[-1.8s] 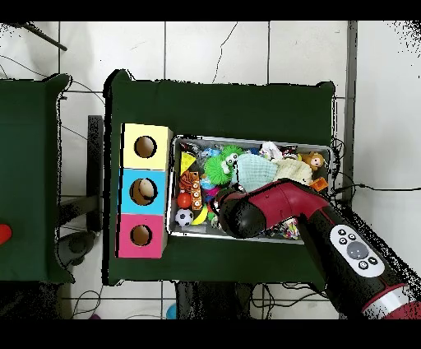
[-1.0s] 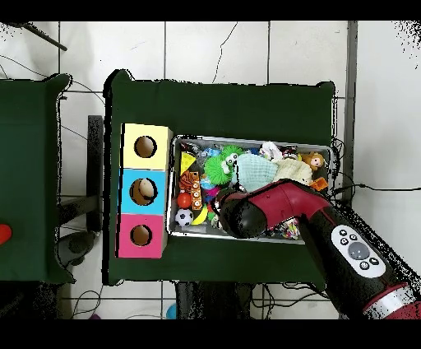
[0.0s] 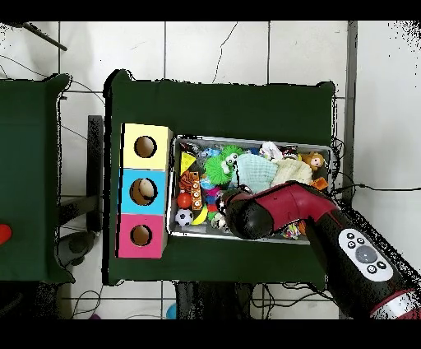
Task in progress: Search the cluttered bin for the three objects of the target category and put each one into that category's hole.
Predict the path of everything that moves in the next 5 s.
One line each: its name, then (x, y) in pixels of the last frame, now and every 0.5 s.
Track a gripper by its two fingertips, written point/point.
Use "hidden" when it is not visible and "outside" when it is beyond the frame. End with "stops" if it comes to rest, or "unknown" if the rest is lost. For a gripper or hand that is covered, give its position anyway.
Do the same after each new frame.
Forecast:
gripper: (224, 196)/(234, 188) (219, 196)/(229, 189) (214, 197)/(224, 189) (216, 198)/(225, 190) (217, 198)/(226, 191) (219, 200)/(229, 192) (220, 201)/(230, 193) (218, 201)/(227, 193) (216, 202)/(225, 194) (214, 204)/(223, 196) (214, 204)/(222, 198)

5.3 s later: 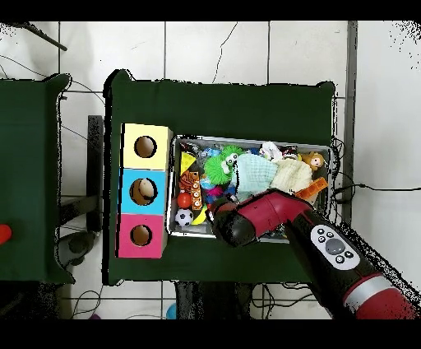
gripper: (218, 201)/(219, 200) (218, 201)/(219, 200) (220, 200)/(220, 200) (222, 196)/(222, 196) (215, 193)/(216, 192) (205, 190)/(206, 190) (194, 190)/(194, 189) (188, 191)/(189, 190) (174, 194)/(175, 194) (147, 200)/(148, 199) (137, 203)/(138, 202)

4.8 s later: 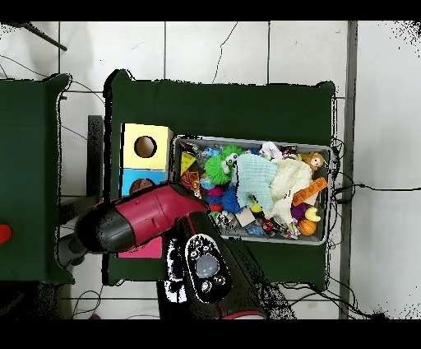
gripper: (138, 201)/(138, 201) (144, 206)/(145, 205) (146, 204)/(147, 203) (146, 203)/(147, 203) (150, 201)/(150, 201) (152, 199)/(153, 198) (152, 197)/(153, 197) (145, 193)/(146, 193) (141, 192)/(142, 191) (138, 194)/(146, 189) (137, 195)/(149, 189)

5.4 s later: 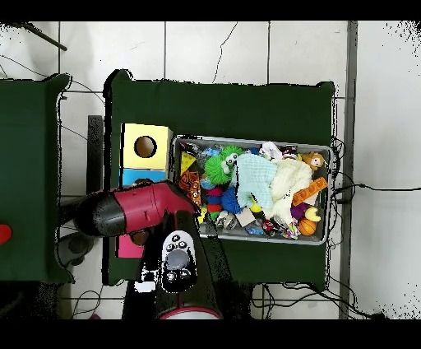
gripper: (136, 194)/(148, 188) (138, 185)/(151, 179) (139, 179)/(153, 174) (138, 179)/(152, 174) (139, 179)/(151, 175) (145, 177)/(145, 177) (145, 178)/(145, 178) (146, 181)/(146, 181) (146, 185)/(146, 185) (144, 188)/(144, 188) (143, 187)/(143, 187)

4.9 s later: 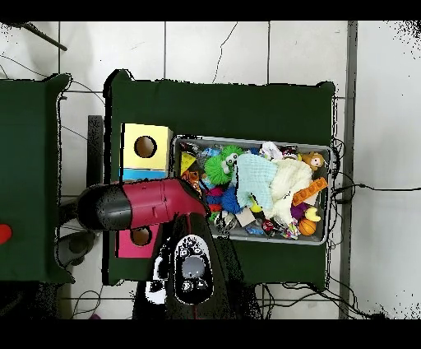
gripper: (143, 188)/(143, 188) (141, 184)/(141, 184) (141, 183)/(141, 183) (140, 183)/(140, 183) (136, 186)/(136, 186) (135, 189)/(135, 189) (135, 186)/(135, 186) (137, 190)/(137, 190) (150, 184)/(150, 184) (176, 176)/(176, 176) (192, 173)/(192, 173)

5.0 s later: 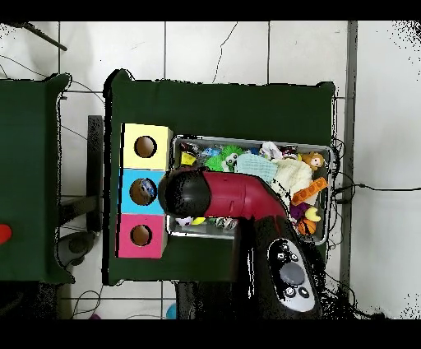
gripper: (192, 173)/(192, 173) (197, 175)/(197, 175) (200, 170)/(200, 170) (206, 167)/(206, 167) (209, 164)/(209, 164) (211, 153)/(211, 153) (212, 138)/(212, 138) (216, 136)/(216, 136) (220, 133)/(220, 133) (223, 131)/(223, 131) (218, 135)/(218, 135)

